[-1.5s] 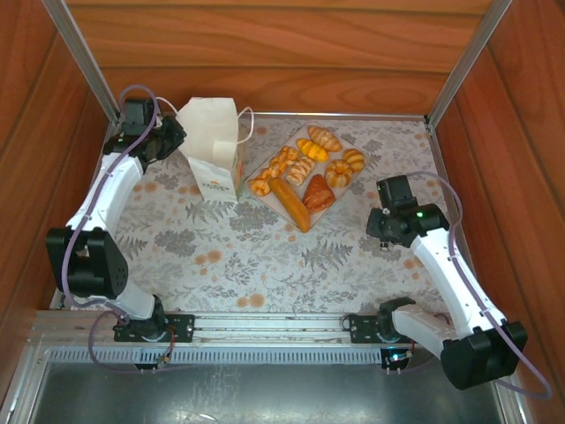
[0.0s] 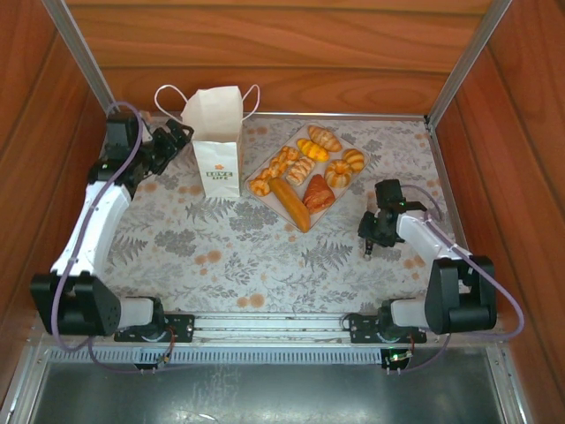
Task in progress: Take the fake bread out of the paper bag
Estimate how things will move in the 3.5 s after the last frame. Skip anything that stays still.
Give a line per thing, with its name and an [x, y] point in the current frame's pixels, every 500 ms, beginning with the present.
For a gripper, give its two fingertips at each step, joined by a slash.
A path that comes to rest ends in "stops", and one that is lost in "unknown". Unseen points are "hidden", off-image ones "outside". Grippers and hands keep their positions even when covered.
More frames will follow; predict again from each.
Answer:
robot's left gripper: [172, 151]/[191, 130] [133, 170]/[158, 150] [112, 202]/[142, 182] [129, 201]/[162, 191] [137, 192]/[169, 187] [141, 190]/[172, 186] stops
robot's right gripper: [362, 233]/[373, 238] [357, 234]/[379, 246] [372, 215]/[400, 232] [391, 209]/[420, 224] [379, 202]/[409, 212] [366, 187]/[395, 192] [360, 188]/[389, 190] [360, 188]/[389, 190]

